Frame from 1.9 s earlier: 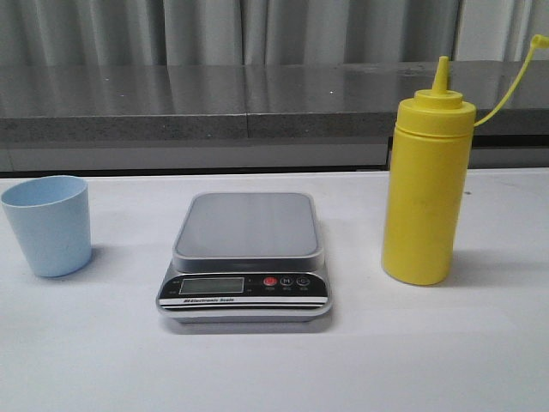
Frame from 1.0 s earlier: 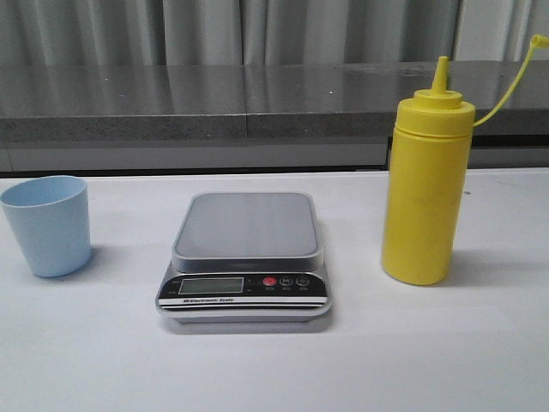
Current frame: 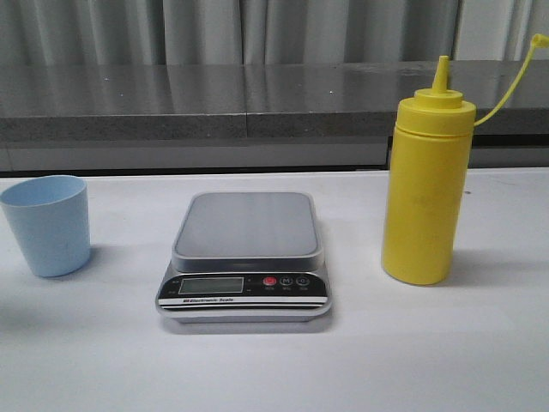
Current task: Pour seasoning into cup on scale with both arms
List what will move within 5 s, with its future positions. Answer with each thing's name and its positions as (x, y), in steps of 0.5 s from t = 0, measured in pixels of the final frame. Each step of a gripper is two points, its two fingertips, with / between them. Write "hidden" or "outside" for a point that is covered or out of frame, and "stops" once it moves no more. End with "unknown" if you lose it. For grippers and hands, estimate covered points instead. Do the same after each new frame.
light blue cup: (50, 226) (50, 226) (50, 226) (44, 227) (129, 164) (205, 124) (240, 164) (238, 180) stops
robot's left gripper: outside outside outside/(30, 184) (12, 196)/(16, 196) (51, 81)/(54, 80) (192, 72)/(194, 72) (226, 114)/(229, 114) (229, 137)/(231, 136) (225, 131)/(242, 130) (205, 66)/(249, 61) outside

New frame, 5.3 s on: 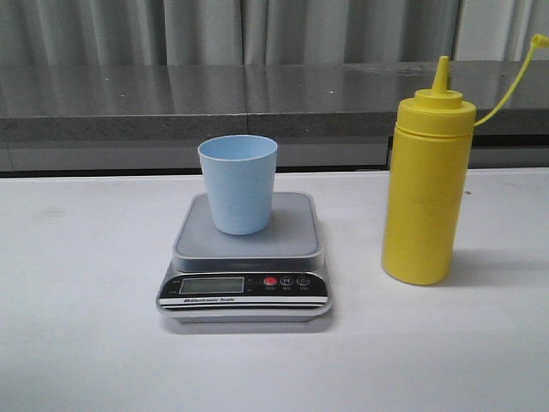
robot's right gripper: outside outside outside outside outside outside outside outside outside (472, 206)/(535, 183) (441, 197)/(501, 178)

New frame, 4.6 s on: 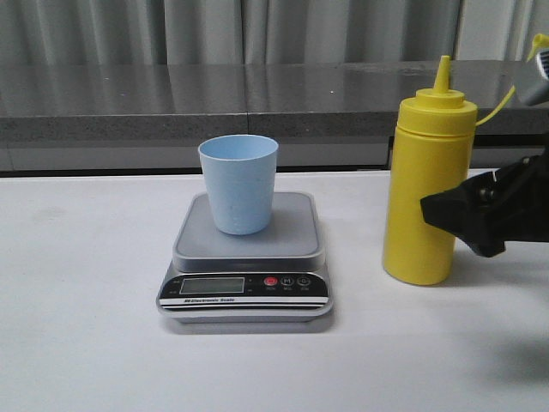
yellow squeeze bottle: (427, 181) (427, 181) (428, 179) (432, 177) (417, 152) (402, 127) (385, 108) (361, 110) (350, 108) (357, 100) (364, 91)
robot's right gripper: (464, 203)/(525, 180) (438, 199)/(496, 181) (422, 194)/(478, 181) (422, 190)/(470, 180) (421, 191)/(466, 181) (419, 163)/(456, 132) (384, 131)/(403, 84) (359, 145)/(355, 91) (360, 129)/(342, 78) (367, 116)/(347, 66) (367, 122)/(352, 69)

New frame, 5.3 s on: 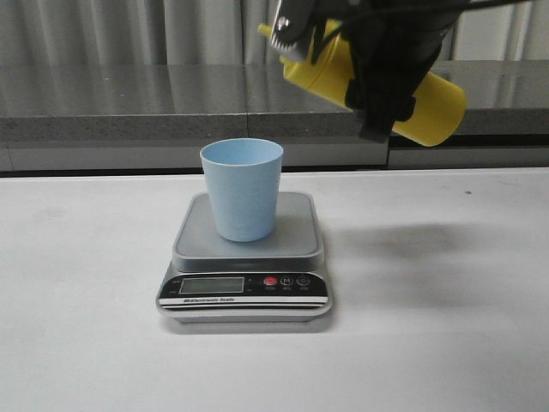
yellow squeeze bottle: (369, 86) (379, 114) (388, 143) (398, 172) (399, 173) (403, 176) stops
robot's right gripper: (369, 110)/(379, 56) (387, 90)/(427, 63) (398, 132)/(436, 120) (388, 189)/(423, 174) (388, 189)/(423, 174) (385, 190)/(426, 172) (393, 196)/(437, 179) (411, 197)/(458, 180) (446, 206)/(499, 188) (547, 123)/outside outside

